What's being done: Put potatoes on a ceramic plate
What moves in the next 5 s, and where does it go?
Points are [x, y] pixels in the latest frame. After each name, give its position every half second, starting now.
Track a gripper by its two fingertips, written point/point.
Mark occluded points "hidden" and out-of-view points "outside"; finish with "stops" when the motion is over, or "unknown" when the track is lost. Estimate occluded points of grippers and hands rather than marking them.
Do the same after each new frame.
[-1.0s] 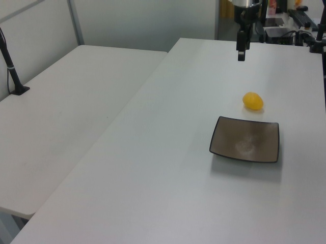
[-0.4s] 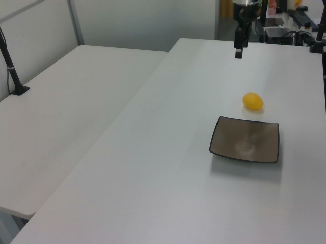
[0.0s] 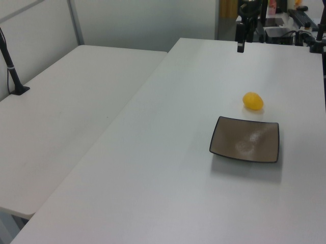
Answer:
yellow potato: [253, 101] [253, 101] [253, 101] [255, 101] [253, 94] [254, 84] [247, 97] [244, 115] [242, 128] [248, 146] [246, 139]
gripper: [249, 44]/[241, 53] [257, 69]/[241, 77] [261, 84]/[245, 91] [261, 95]/[247, 102] [258, 91]/[246, 97] [259, 80]/[247, 85] [251, 93]/[239, 98] [249, 111]/[237, 117] [245, 115]/[231, 122] [244, 110]/[229, 118] [247, 83]/[241, 94]

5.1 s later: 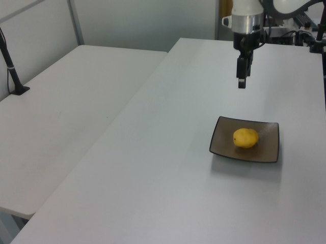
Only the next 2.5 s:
yellow potato: [246, 138] [242, 135] stops
gripper: [247, 76]/[243, 87] [255, 52]/[252, 61] [249, 49]/[243, 58] [244, 51]/[238, 60] [244, 50]/[239, 59] [245, 48]/[239, 57]

